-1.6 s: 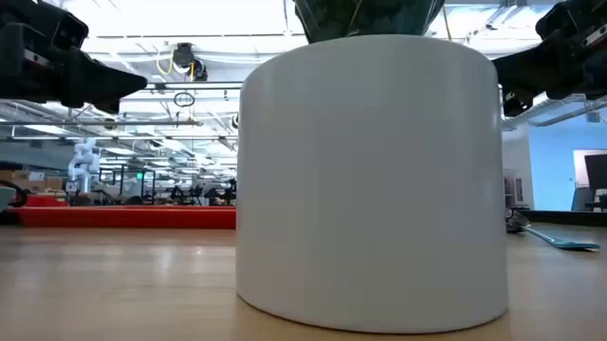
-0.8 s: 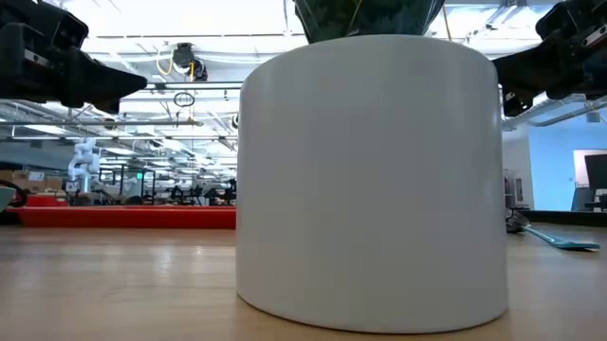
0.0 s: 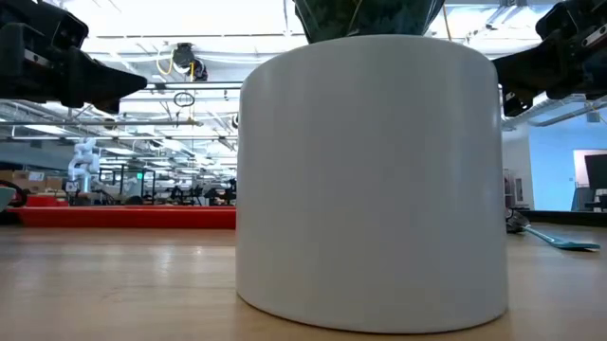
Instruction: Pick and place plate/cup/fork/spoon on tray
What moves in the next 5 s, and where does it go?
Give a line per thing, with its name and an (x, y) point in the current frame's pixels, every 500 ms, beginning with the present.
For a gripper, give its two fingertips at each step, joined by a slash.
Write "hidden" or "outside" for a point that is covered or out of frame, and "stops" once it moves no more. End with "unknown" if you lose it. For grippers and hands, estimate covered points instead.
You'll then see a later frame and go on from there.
robot's left gripper: (144, 82)/(144, 82) (144, 83)/(144, 82) (144, 82)/(144, 82) (146, 84)/(146, 84) (138, 9)/(137, 8) outside outside outside outside outside outside

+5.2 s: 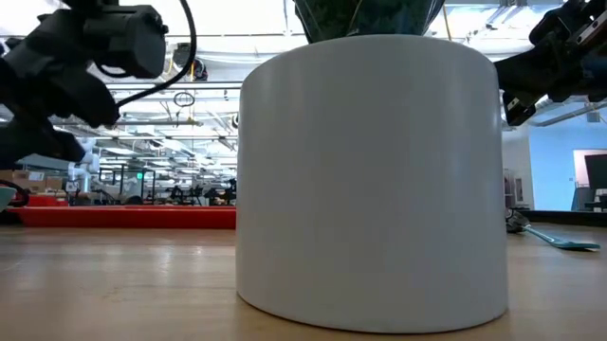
green plate: (5, 197) (5, 197) (7, 194) (22, 179) (84, 115) (126, 111) (154, 146) (182, 182) (186, 200) stops
robot's left gripper: outside outside outside outside (23, 134)/(23, 134) (147, 112)/(147, 112) (155, 136)/(155, 136) (155, 168)/(156, 169) (153, 176)/(158, 177) (176, 174)/(186, 173) (195, 172)/(204, 171)

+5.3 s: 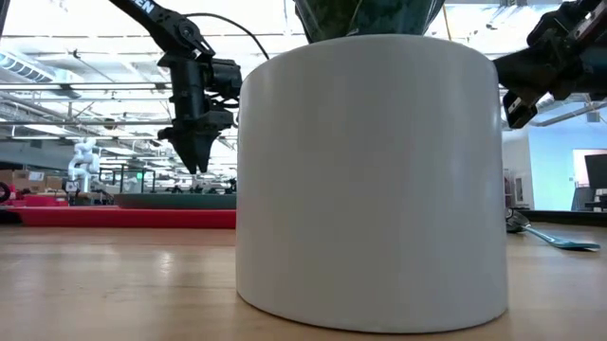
robot's left gripper: (194, 172)/(203, 171) (227, 164)/(237, 157) (261, 34)/(266, 18) outside outside outside outside outside outside stops
robot's right gripper: (475, 89)/(475, 89) (490, 12)/(490, 12) (496, 6)/(496, 6) outside outside outside outside (436, 45)/(444, 48) (456, 108)/(464, 109) (470, 139)/(481, 140) (463, 158)/(477, 159)

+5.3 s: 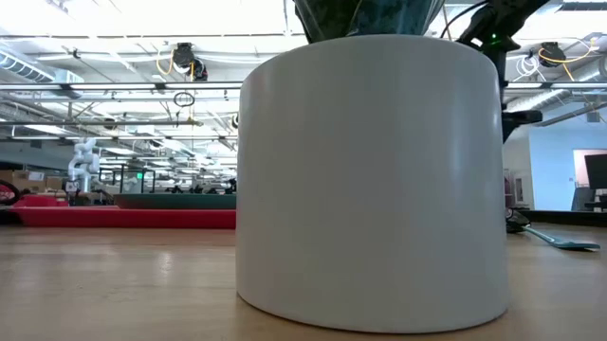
robot's right gripper: (465, 168)/(480, 169) (456, 166)/(470, 167) (458, 175)/(472, 175) (465, 186)/(479, 186) (463, 185)/(464, 185) (411, 147)/(411, 148) (334, 83)/(334, 83) (306, 124)/(306, 124) (311, 128)/(311, 128) (299, 54)/(299, 54) (301, 78)/(301, 78)

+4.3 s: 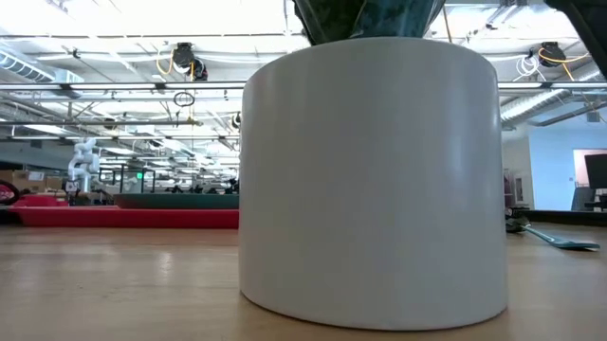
robot's left gripper: outside outside (232, 11)/outside (254, 30)/(258, 18) (270, 48)/(273, 37) (273, 49)/(276, 38) (274, 49)/(277, 38) (259, 58)/(262, 48) (257, 57)/(259, 47) (229, 24)/(233, 14) outside
robot's right gripper: (313, 94)/(313, 94) (283, 28)/(283, 28) (327, 118)/(327, 118) (363, 134)/(363, 134) (395, 180)/(395, 180) (366, 160)/(366, 160) (370, 166)/(370, 166) (356, 153)/(356, 153) (356, 154)/(356, 154) (324, 148)/(324, 148) (311, 153)/(311, 153)

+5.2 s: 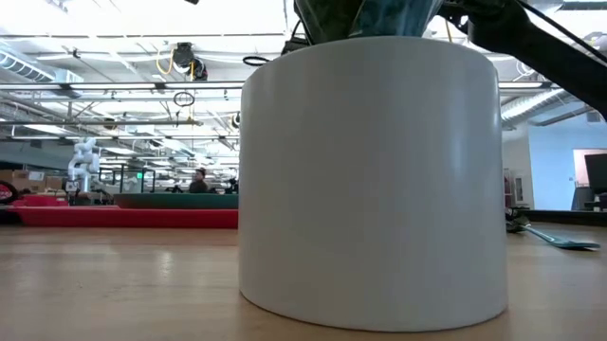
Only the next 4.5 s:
white plant pot: (373, 183) (373, 183) (384, 183) (378, 180) (373, 177) (373, 177) (369, 175) (362, 172) stops
robot's left gripper: (197, 4)/outside (194, 6)/outside (193, 6)/outside (193, 6)/outside (193, 4)/outside (191, 4)/outside (191, 4)/outside (191, 4)/outside (195, 11)/(199, 0) (152, 47)/(159, 41)
robot's right gripper: (304, 154)/(304, 154) (312, 161)/(312, 161) (314, 163)/(315, 163) (307, 161)/(308, 161) (298, 158)/(304, 160) (297, 158)/(305, 160) (290, 153)/(297, 154) (284, 141)/(290, 142) (304, 72)/(307, 77) (349, 112)/(355, 117)

